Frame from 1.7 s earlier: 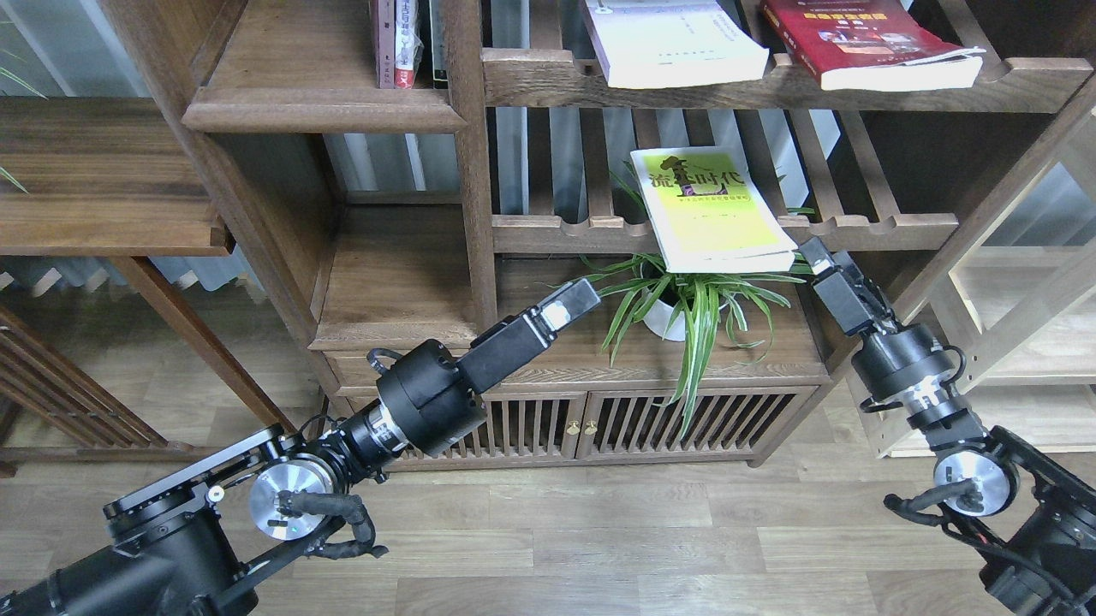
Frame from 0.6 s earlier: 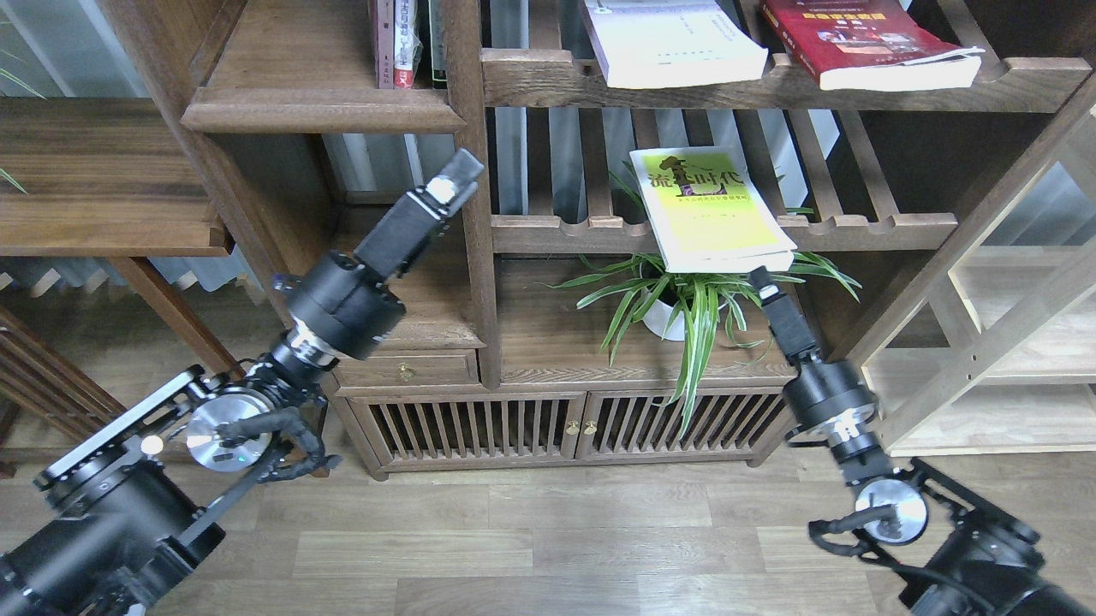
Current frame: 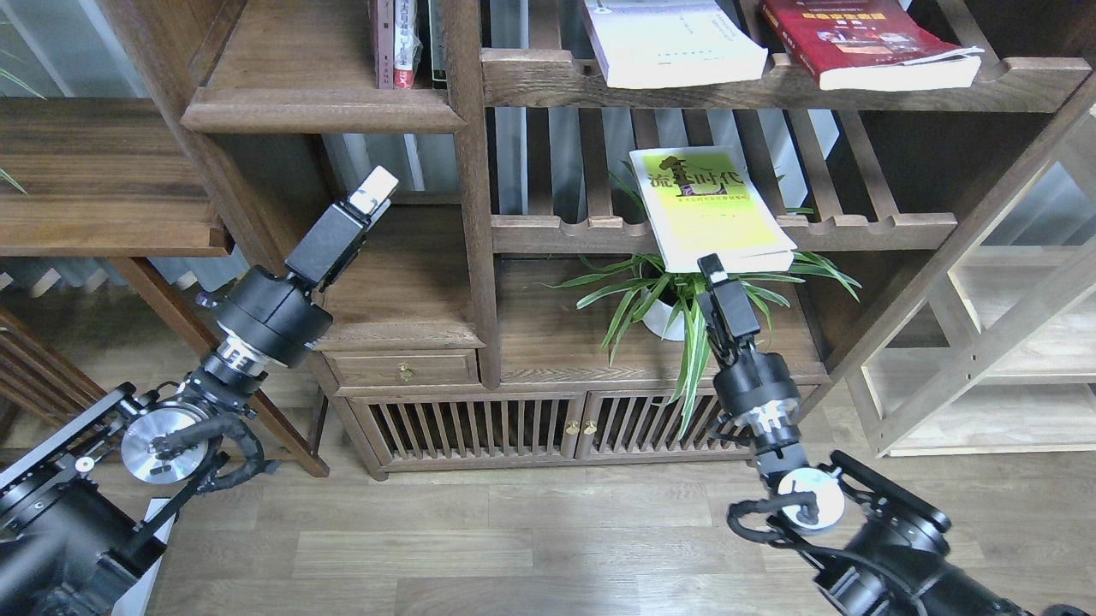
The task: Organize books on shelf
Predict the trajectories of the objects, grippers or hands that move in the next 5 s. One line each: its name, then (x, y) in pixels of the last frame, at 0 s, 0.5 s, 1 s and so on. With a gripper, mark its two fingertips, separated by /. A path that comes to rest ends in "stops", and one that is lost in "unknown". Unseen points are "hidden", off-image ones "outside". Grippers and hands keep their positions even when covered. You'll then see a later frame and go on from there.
yellow-green book: (711, 207) (711, 207) (711, 207) (711, 207) (711, 207) (711, 207) (711, 204) (702, 202) (665, 226) (616, 217) (572, 248)
robot's left gripper: (359, 149)/(437, 217) (308, 117)/(394, 181) (279, 101)/(369, 162) (268, 92)/(361, 153) (269, 94)/(362, 155) (272, 98)/(363, 158) (276, 100)/(366, 161) (284, 108)/(373, 169) (324, 153)/(403, 215) (376, 231)/(440, 292) (381, 263)/(438, 322)
robot's right gripper: (746, 268)/(676, 294) (739, 267)/(670, 285) (761, 262)/(694, 279) (768, 269)/(701, 281) (763, 242)/(700, 254) (755, 240)/(707, 251) (737, 235)/(718, 240) (726, 228)/(724, 228) (691, 253)/(688, 254) (645, 254)/(643, 255) (595, 299)/(593, 300)

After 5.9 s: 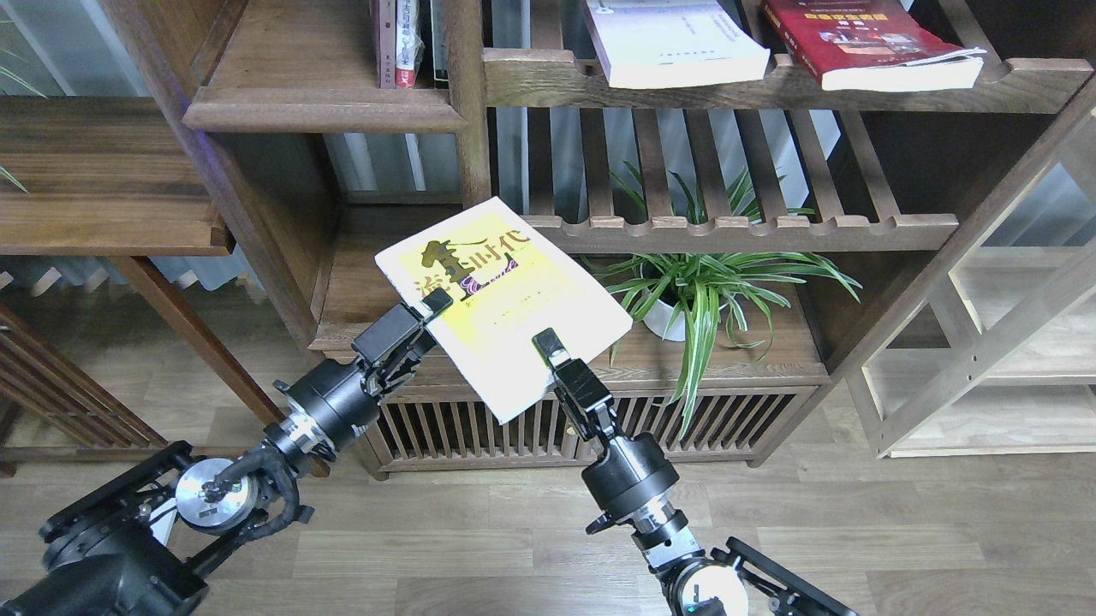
yellow-green book: (502, 303) (495, 311) (496, 315) (500, 316) (506, 318) (498, 315) (483, 301) (481, 302) (447, 297) (323, 261) (218, 154)
robot's left gripper: (428, 289)/(481, 345) (449, 288)/(504, 339) (464, 287)/(501, 321) (489, 289)/(506, 304) (502, 310)/(503, 311) (486, 305)/(487, 306) (467, 302)/(469, 304) (466, 303)/(468, 305) (438, 301)/(442, 305) (329, 283)/(331, 286) (225, 144)/(225, 144)
robot's right gripper: (543, 332)/(541, 334) (534, 342)/(531, 343) (534, 344)/(531, 346) (532, 346)/(528, 348) (540, 341)/(517, 356) (561, 335)/(496, 383) (541, 337)/(520, 352) (567, 343)/(512, 383) (596, 326)/(531, 369) (640, 311)/(573, 348) (657, 326)/(592, 361)

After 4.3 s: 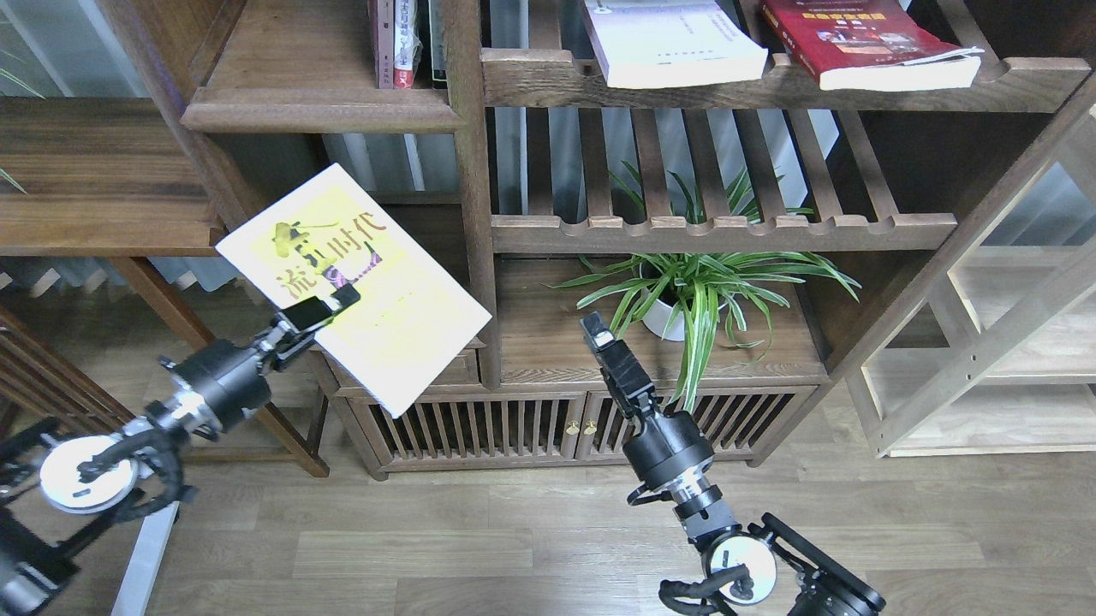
yellow-green book: (356, 286) (250, 207) (146, 35) (164, 18) (182, 2) (203, 0) (222, 0) (241, 0) (232, 0) (236, 0) (253, 0)
robot's left gripper: (359, 293)/(361, 296) (264, 217)/(265, 218) (97, 5)/(97, 5) outside outside outside outside outside outside outside outside
robot's right gripper: (631, 310)/(564, 348) (652, 323)/(586, 359) (659, 331)/(595, 365) (655, 334)/(591, 370) (655, 337)/(592, 372) (644, 337)/(581, 375) (623, 348)/(562, 389) (592, 370)/(534, 417) (567, 402)/(512, 455) stops

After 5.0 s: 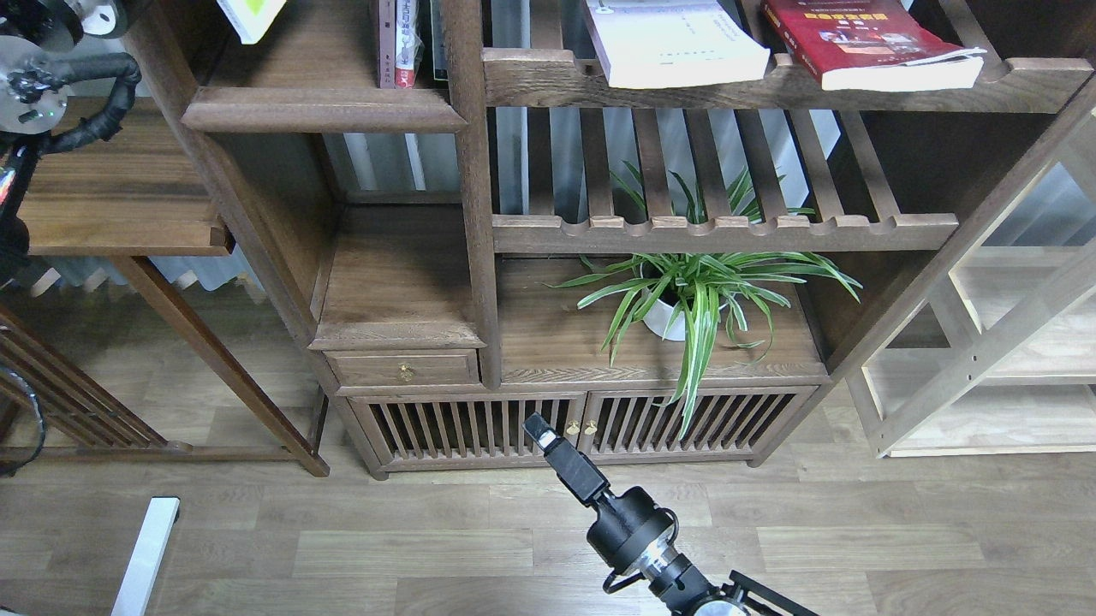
yellow-green book: (254, 0) (303, 0) (304, 0) (291, 0) (280, 0) (283, 0) (300, 0) (317, 0) stops
robot's right gripper: (570, 399)/(515, 451) (584, 403)/(530, 453) (616, 388)/(560, 435) (620, 394)/(563, 441) (619, 394)/(562, 440) (619, 396)/(561, 442) (626, 406)/(570, 452) (633, 412)/(577, 459) (657, 391)/(599, 435) (738, 317)/(671, 348) (796, 270)/(720, 292)

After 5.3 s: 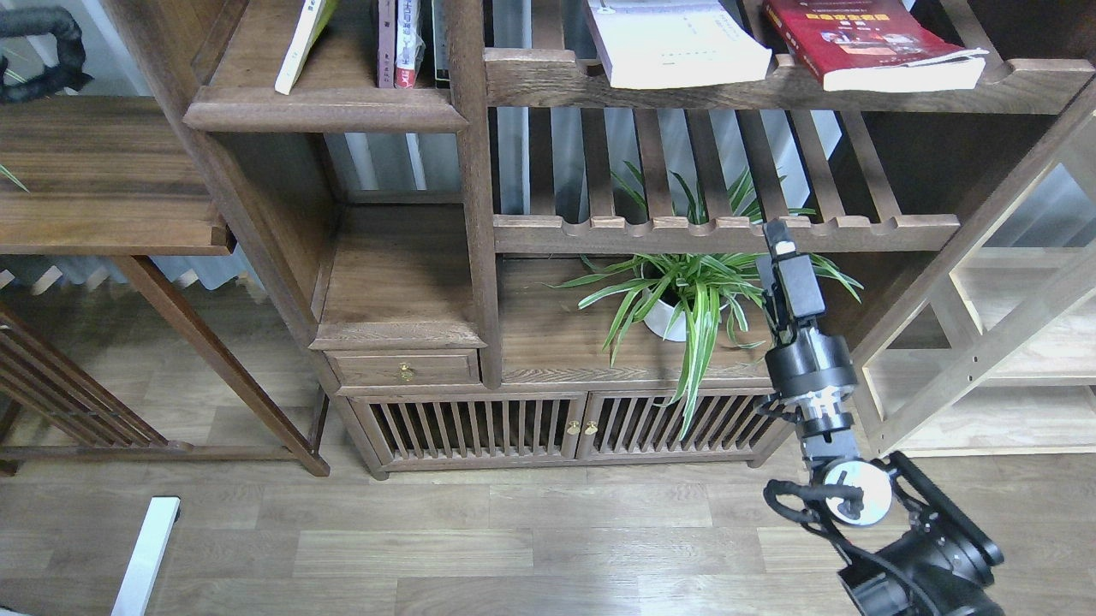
red book: (861, 27) (861, 27) (861, 27) (861, 27) (861, 27) (861, 27) (870, 21) (883, 12) (899, 11) (946, 10) (957, 53)
robot's left gripper: outside outside outside outside/(552, 87) (477, 43)/(579, 145) (470, 46)/(572, 146) (464, 39)/(567, 139) (454, 29)/(559, 129) (453, 29)/(558, 129) (460, 40)/(562, 134) (466, 45)/(567, 139)
robot's right gripper: (811, 227)/(731, 247) (823, 164)/(736, 183) (875, 142)/(782, 155) (933, 119)/(835, 126) (964, 86)/(869, 87) (925, 70)/(840, 77) (924, 42)/(869, 51) (930, 22)/(926, 23) (952, 33)/(952, 33) (991, 32)/(991, 32) (1008, 95)/(1008, 95)

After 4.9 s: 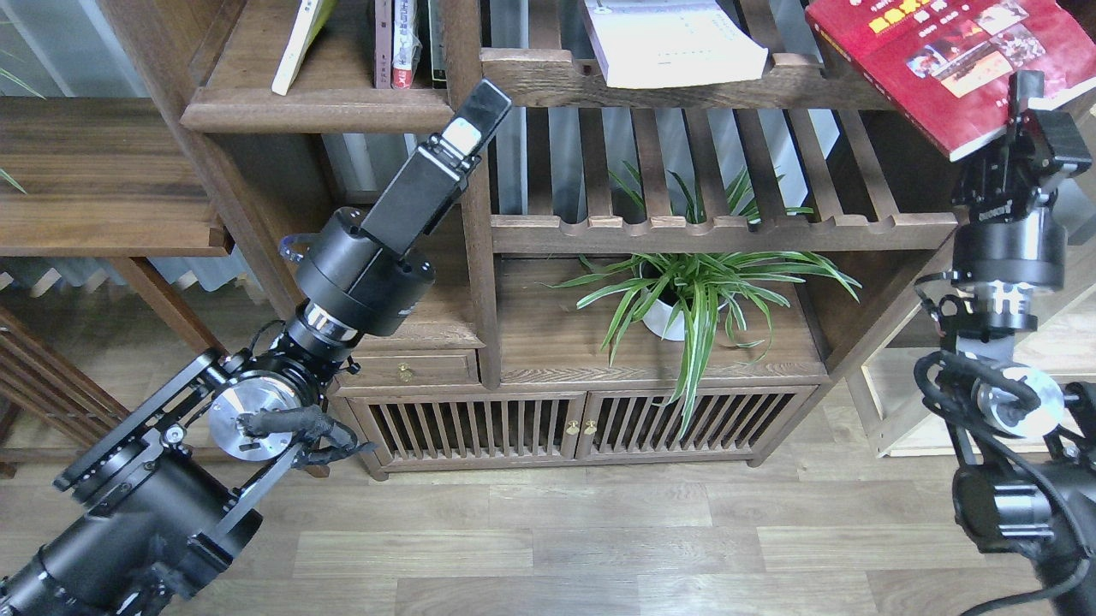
red book: (956, 43) (964, 101) (919, 158) (834, 213) (746, 250) (657, 281) (588, 311) (554, 340) (530, 357) stops
robot's left gripper: (466, 44)/(567, 138) (462, 60)/(562, 151) (492, 176)/(575, 246) (501, 260)/(572, 320) (479, 298)/(544, 350) (480, 316)/(545, 364) (474, 320)/(539, 362) (465, 321)/(530, 358) (471, 329)/(534, 366) (494, 328)/(527, 346) (503, 334)/(520, 344)
robot's right gripper: (1005, 82)/(1005, 82) (1011, 154)/(1011, 154) (963, 224)/(963, 224) (889, 259)/(889, 259) (795, 282)/(795, 282) (708, 307)/(708, 307) (636, 340)/(635, 341) (604, 362)/(602, 362) (576, 380)/(574, 381) (570, 389)/(567, 390) (569, 390)/(567, 391)

